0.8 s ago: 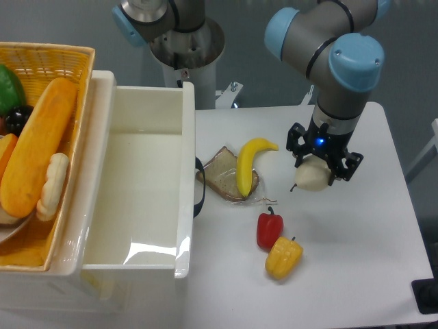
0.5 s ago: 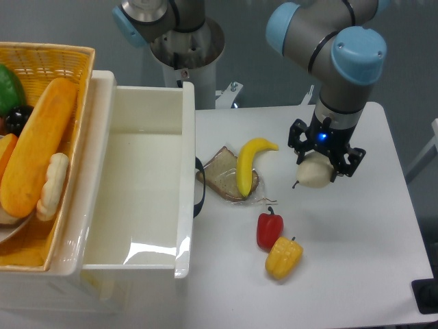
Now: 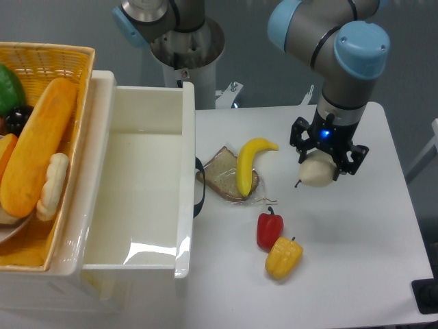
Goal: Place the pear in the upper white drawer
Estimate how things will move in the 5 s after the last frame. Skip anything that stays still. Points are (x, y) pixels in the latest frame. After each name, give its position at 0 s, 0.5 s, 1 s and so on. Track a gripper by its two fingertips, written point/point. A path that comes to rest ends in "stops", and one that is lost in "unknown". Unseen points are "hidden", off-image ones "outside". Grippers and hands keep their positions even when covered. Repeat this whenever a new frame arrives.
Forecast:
pale pear: (317, 169) (317, 154) (305, 138) (272, 124) (228, 117) (188, 127) (160, 137) (151, 145) (149, 146) (156, 169) (165, 199)
gripper: (325, 173)/(310, 166) (328, 162)/(312, 155) (318, 140)/(301, 135) (284, 130)/(266, 126) (237, 119)/(218, 115) (192, 129)/(173, 124) (167, 143)/(149, 136) (161, 152)/(141, 144) (166, 153)/(133, 139) (171, 154)/(131, 138) (173, 154)/(131, 137)

